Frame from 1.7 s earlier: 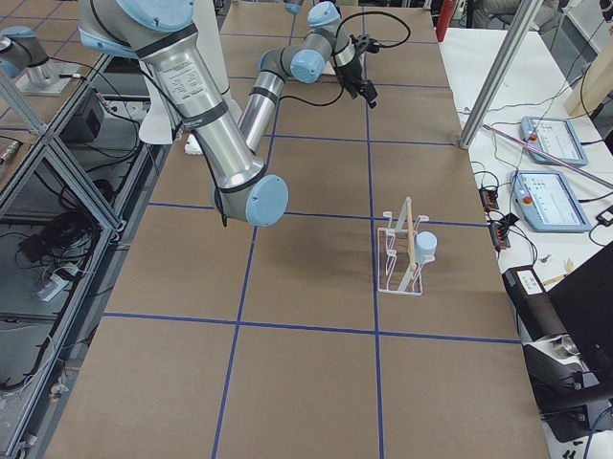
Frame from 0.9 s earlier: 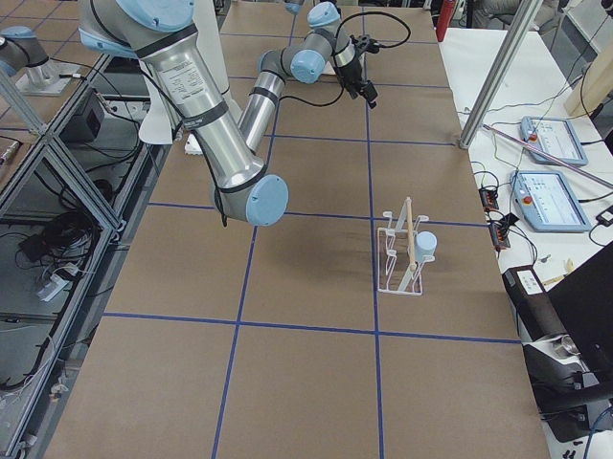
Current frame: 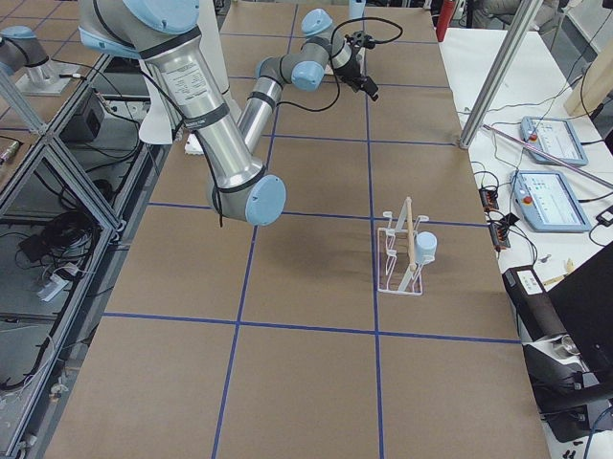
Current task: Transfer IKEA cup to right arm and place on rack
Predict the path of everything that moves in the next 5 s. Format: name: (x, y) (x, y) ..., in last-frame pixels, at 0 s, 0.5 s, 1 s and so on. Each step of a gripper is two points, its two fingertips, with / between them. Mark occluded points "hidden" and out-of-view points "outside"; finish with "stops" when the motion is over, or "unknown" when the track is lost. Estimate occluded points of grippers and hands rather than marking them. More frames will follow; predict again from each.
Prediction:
light blue cup: (356, 8) (353, 14) (349, 20) (345, 27) (342, 34) (339, 41) (337, 43) stops
robot's left gripper: (361, 3)/(361, 3) outside (353, 19)/(353, 19) (346, 38)/(346, 37) (342, 45)/(342, 45) (341, 47)/(341, 46) (339, 49)/(339, 49) stops
robot's right gripper: (358, 91)/(375, 99) (346, 81)/(364, 90) (333, 73)/(352, 80) (325, 64)/(345, 71) (321, 60)/(341, 66) (320, 59)/(340, 65) stops

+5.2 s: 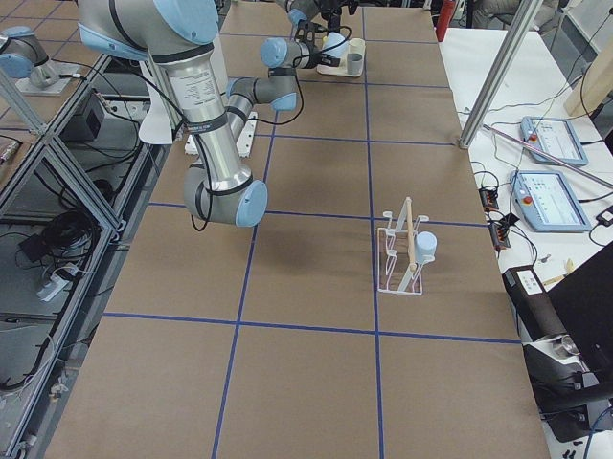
light blue cup: (334, 46) (334, 46) (333, 46) (334, 46) (344, 58) (362, 78) (381, 105) (403, 137) (409, 179) (399, 203) (393, 214)
robot's left gripper: (336, 53)/(336, 52) (336, 53)/(336, 53) (336, 53)/(336, 52) (336, 52)/(338, 42) (342, 42)/(342, 33) (349, 34)/(345, 30) (352, 28)/(346, 26) stops
robot's right gripper: (322, 57)/(339, 62) (323, 57)/(338, 62) (324, 57)/(338, 62) (324, 58)/(338, 62) (330, 65)/(343, 68) (350, 88)/(365, 89) (375, 116)/(393, 112) (398, 150)/(417, 138) (402, 194)/(422, 180) (393, 210)/(411, 197) (384, 224)/(402, 211)

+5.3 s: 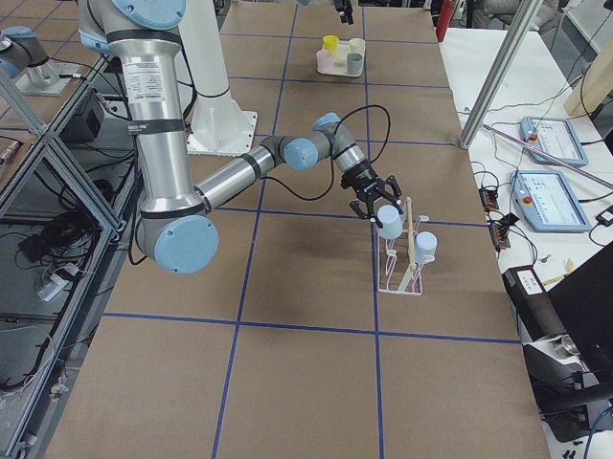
light blue cup: (389, 221) (389, 224) (389, 228) (388, 233) (388, 240) stops
robot's left gripper: (351, 26)/(345, 25) (351, 26)/(345, 25) (351, 26)/(345, 25) (351, 26)/(345, 25) (351, 26)/(345, 25) (353, 21)/(345, 22) (359, 17)/(351, 24) (356, 23)/(348, 31) (347, 24)/(339, 31) (340, 30)/(333, 37) (337, 35)/(331, 41)
robot's right gripper: (383, 228)/(401, 216) (383, 230)/(400, 218) (383, 233)/(400, 221) (380, 235)/(404, 219) (384, 226)/(408, 208) (376, 194)/(401, 179) (361, 151)/(383, 148) (347, 110)/(364, 116) (342, 105)/(358, 112) stops

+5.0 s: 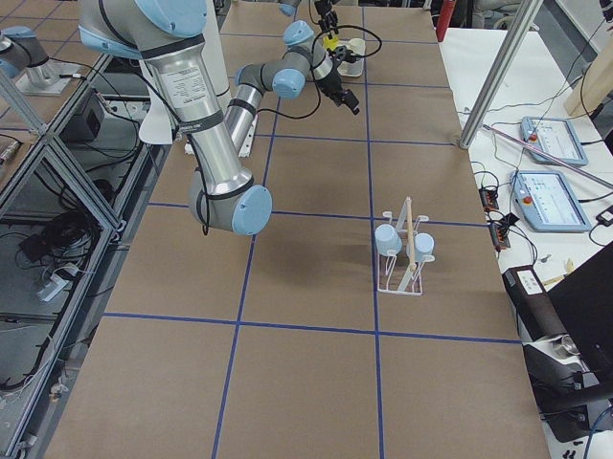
yellow cup: (330, 45) (330, 44) (330, 43) (330, 43) (334, 36) (339, 24) (345, 12) (343, 19) (339, 35) (334, 49) (332, 55)
robot's left gripper: (337, 35)/(331, 41) (336, 39)/(334, 41) (336, 40)/(334, 42) (335, 41)/(335, 41) (336, 27)/(336, 27) (342, 10)/(342, 10) (350, 3)/(350, 2) (346, 23)/(346, 22) (339, 43)/(339, 43) (336, 53)/(336, 53) (337, 59)/(337, 59)
robot's right gripper: (341, 106)/(357, 113) (341, 108)/(357, 115) (341, 108)/(357, 115) (341, 108)/(357, 116) (340, 107)/(356, 114) (344, 105)/(360, 114) (338, 100)/(355, 109) (325, 88)/(344, 95) (318, 84)/(339, 91) (317, 81)/(338, 88) (317, 79)/(338, 85)

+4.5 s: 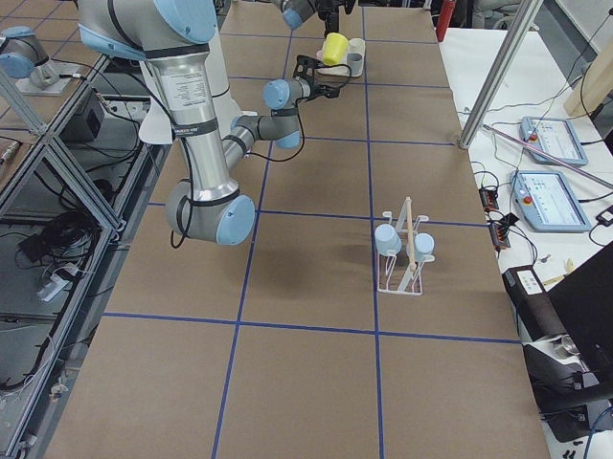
yellow cup: (334, 49) (332, 54) (330, 60) (328, 64) stops
robot's left gripper: (336, 53)/(336, 52) (337, 59)/(337, 59) (332, 63)/(332, 63) (328, 66)/(329, 66) (327, 68)/(327, 67) (328, 70)/(328, 69) (329, 71)/(329, 71) (329, 72)/(330, 71) (330, 72)/(330, 71) (329, 71)/(330, 71) (331, 70)/(332, 64)

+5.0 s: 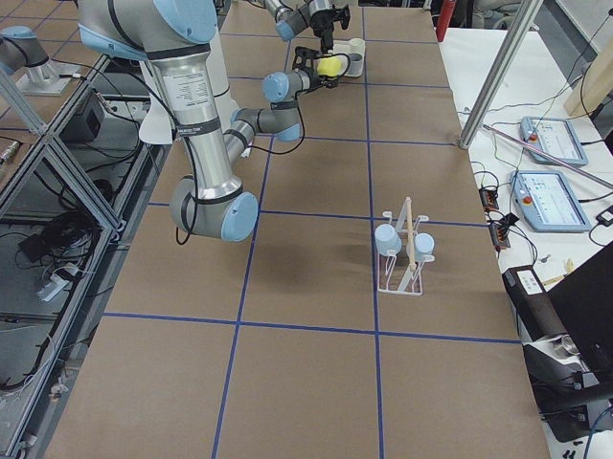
yellow cup: (329, 67) (347, 83) (365, 99) (382, 118) (388, 157) (395, 196) (400, 227) (401, 237) (398, 245) (392, 250) (391, 252)
robot's left gripper: (331, 70)/(332, 63) (337, 65)/(338, 56) (344, 64)/(343, 59) stops
robot's right gripper: (321, 74)/(337, 79) (330, 80)/(345, 84) (352, 97)/(367, 97) (377, 127)/(395, 122) (400, 164)/(420, 152) (396, 209)/(418, 195) (394, 245)/(414, 232) (394, 256)/(414, 243) (394, 251)/(413, 237) (386, 259)/(406, 247) (385, 262)/(405, 250)

